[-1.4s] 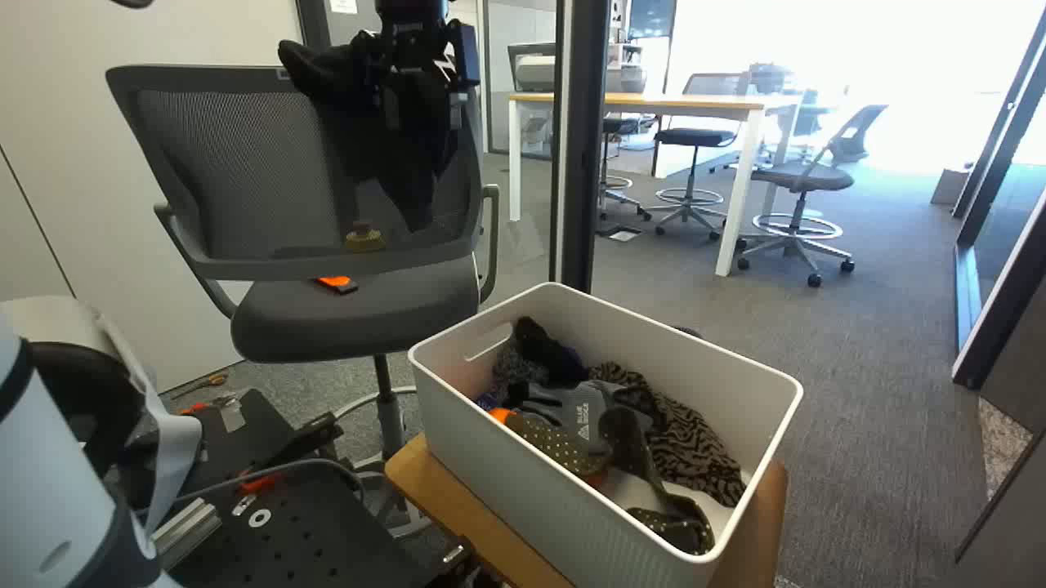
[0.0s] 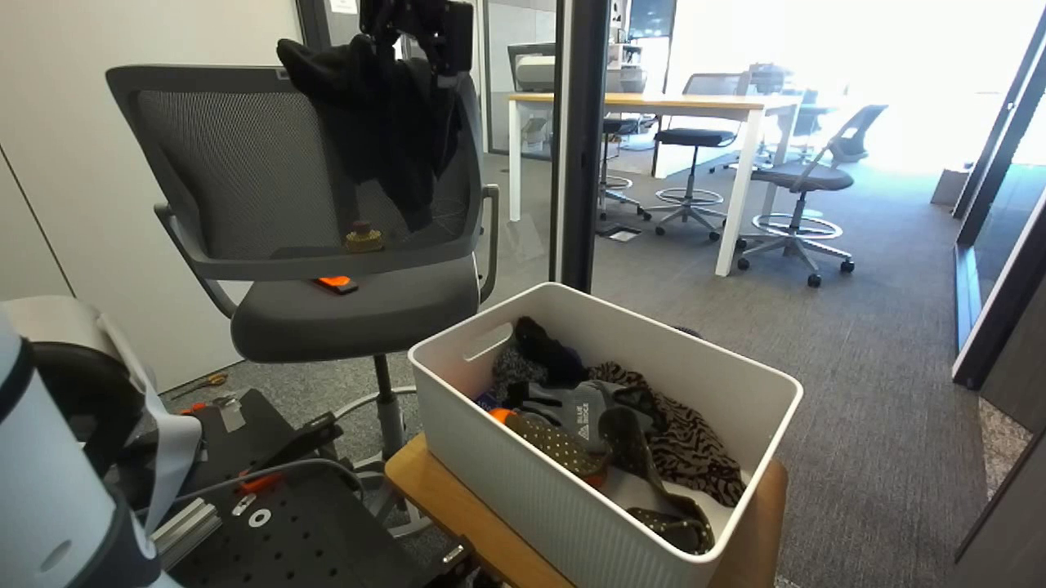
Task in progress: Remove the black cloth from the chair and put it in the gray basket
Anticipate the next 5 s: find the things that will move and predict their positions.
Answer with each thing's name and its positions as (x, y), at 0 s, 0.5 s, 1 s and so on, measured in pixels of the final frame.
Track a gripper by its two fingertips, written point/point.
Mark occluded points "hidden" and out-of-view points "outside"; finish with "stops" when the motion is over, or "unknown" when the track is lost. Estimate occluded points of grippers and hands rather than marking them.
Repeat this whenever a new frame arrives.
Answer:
black cloth: (361, 108) (361, 108) (358, 105) (351, 107) (347, 109) (346, 109) (349, 103) (357, 88) (373, 41) (424, 43) (531, 193)
dark gray garment: (422, 134) (422, 134) (422, 134) (418, 134) (414, 134) (413, 134) (416, 134) (422, 134) (431, 134) (444, 136) (454, 136)
gripper: (439, 108)/(390, 84) (458, 96)/(414, 66) (422, 92)/(376, 57) (401, 66)/(351, 21) (368, 82)/(317, 28) (351, 113)/(308, 64) (333, 88)/(314, 66) (340, 74)/(332, 64) (380, 26)/(371, 16) (462, 39)/(453, 32) (511, 149)/(500, 145)

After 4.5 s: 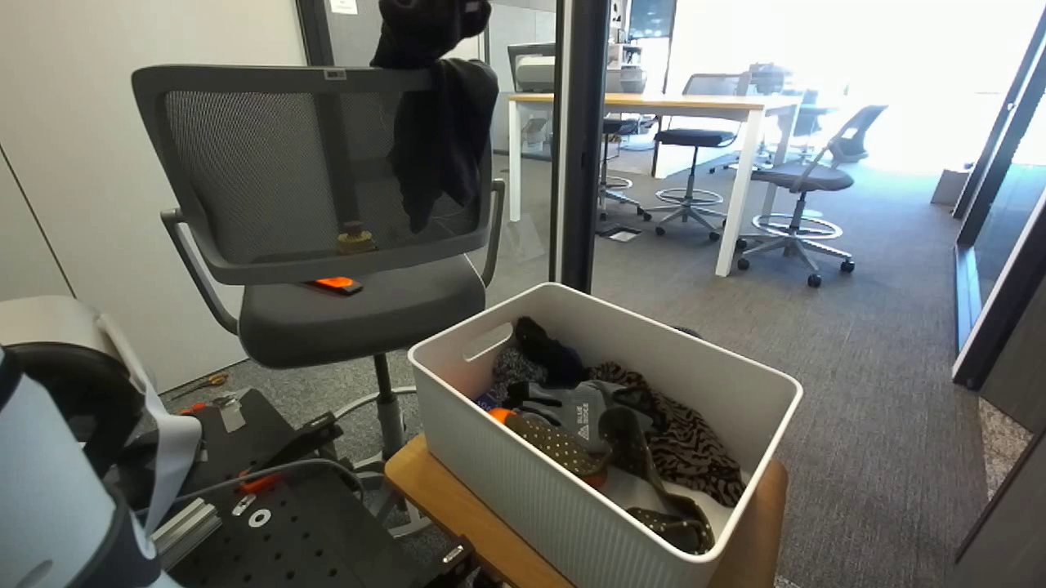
black cloth: (417, 33) (524, 183) (493, 296) (480, 357) (488, 372) (496, 380) (505, 389) stops
dark gray garment: (443, 136) (454, 136) (460, 136) stops
gripper: (457, 35)/(447, 28) (510, 138)/(500, 134) (493, 280)/(483, 276) (485, 348)/(475, 342) (515, 365)/(505, 360) (518, 376)/(508, 370) (541, 377)/(511, 361) (589, 336)/(528, 306) (577, 249)/(511, 228) (510, 159)/(441, 146) (360, 52)/(300, 55)

